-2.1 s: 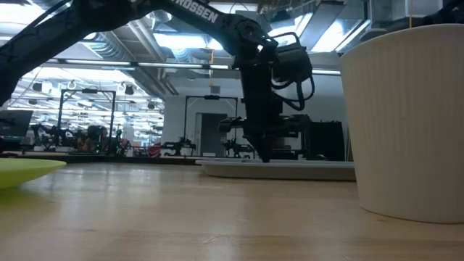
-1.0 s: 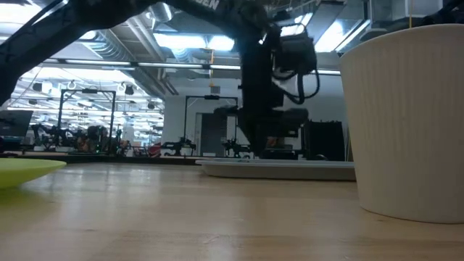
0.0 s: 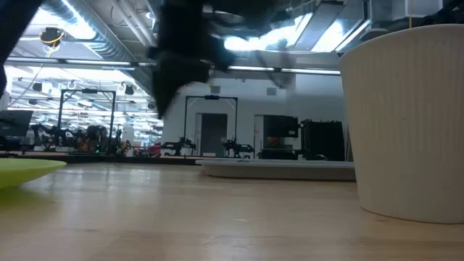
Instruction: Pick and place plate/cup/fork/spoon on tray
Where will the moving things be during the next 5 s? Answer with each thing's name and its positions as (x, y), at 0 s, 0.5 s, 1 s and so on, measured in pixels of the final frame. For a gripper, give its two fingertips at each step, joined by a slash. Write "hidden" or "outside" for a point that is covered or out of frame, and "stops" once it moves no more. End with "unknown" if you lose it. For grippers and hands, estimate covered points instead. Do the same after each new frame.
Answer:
lime green plate: (14, 173) (36, 172) (58, 171) (80, 170) (91, 168) (101, 165) stops
robot's left gripper: (154, 117)/(154, 117) outside outside (115, 183)/(115, 183) (146, 163)/(146, 163) (179, 126)/(179, 126) (160, 118)/(166, 117) (173, 112)/(185, 108) (198, 104)/(211, 98) (162, 126)/(169, 124) (111, 150)/(114, 154)

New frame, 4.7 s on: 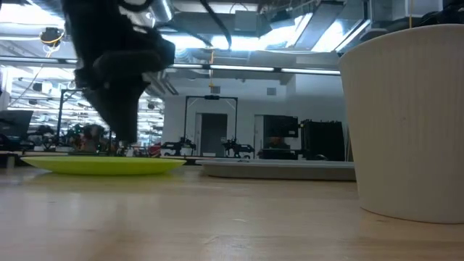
lime green plate: (104, 165) (104, 165) (104, 165) (72, 162) (188, 101) (279, 125) (292, 139) (305, 154) (313, 163) stops
robot's left gripper: (126, 140)/(132, 142) (108, 158)/(110, 164) (112, 172)/(115, 181) (117, 166)/(117, 166) (207, 88)/(207, 88) (273, 109)/(273, 109) (293, 141)/(293, 141) (299, 142)/(299, 143) (299, 142)/(298, 144) (314, 123)/(315, 124) (306, 129)/(308, 129)
robot's right gripper: (378, 75)/(374, 77) (378, 77)/(373, 79) (377, 78)/(373, 80) (377, 78)/(373, 80) (377, 78)/(373, 80) (379, 48)/(375, 50) (388, 21)/(383, 25) (387, 25)/(382, 29) (387, 27)/(382, 30) stops

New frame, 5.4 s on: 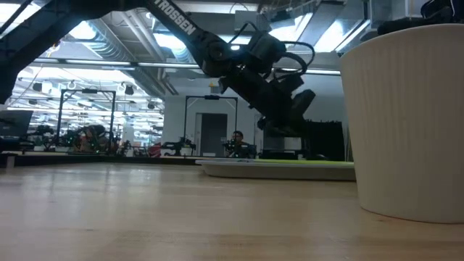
robot's left gripper: (313, 138)/(314, 138) (313, 139)/(313, 139) (304, 157)/(305, 157) (308, 165)/(308, 165) (314, 165)/(314, 165) (332, 154)/(333, 154) (349, 95)/(350, 94) outside outside outside outside
robot's right gripper: (386, 33)/(380, 37) (385, 36)/(380, 39) (385, 36)/(380, 39) (385, 36)/(380, 40) (385, 36)/(380, 40) (385, 36)/(380, 40) (385, 44)/(379, 47) (385, 45)/(379, 48) (384, 55)/(379, 59) (385, 60)/(379, 63) (385, 66)/(380, 69)

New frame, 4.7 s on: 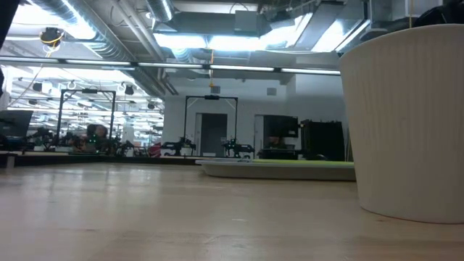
beige ribbed cup: (424, 125) (424, 125) (424, 125) (424, 125) (424, 125) (439, 117) hidden hidden hidden hidden hidden
robot's left gripper: outside outside outside (354, 66)/(361, 54) (358, 66)/(366, 54) (354, 79)/(362, 68) (352, 87)/(360, 76) outside outside outside outside
robot's right gripper: (385, 61)/(380, 64) (385, 66)/(380, 69) (385, 65)/(380, 69) (385, 70)/(380, 73) stops

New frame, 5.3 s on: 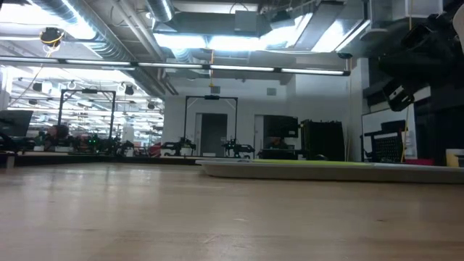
robot's right gripper: (385, 69)/(381, 74) (385, 69)/(381, 74) (386, 69)/(381, 74) outside outside outside outside outside outside stops

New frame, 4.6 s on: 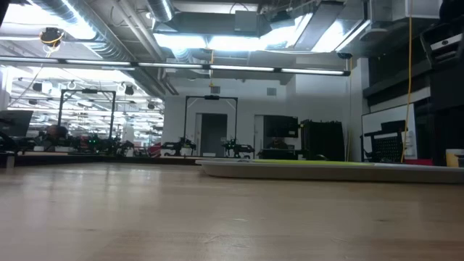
robot's left gripper: outside outside outside outside outside (178, 86)/(178, 86) (128, 123)/(128, 123) (146, 74)/(146, 74) (143, 116)/(143, 116) (122, 137)/(122, 137) (113, 132)/(113, 132)

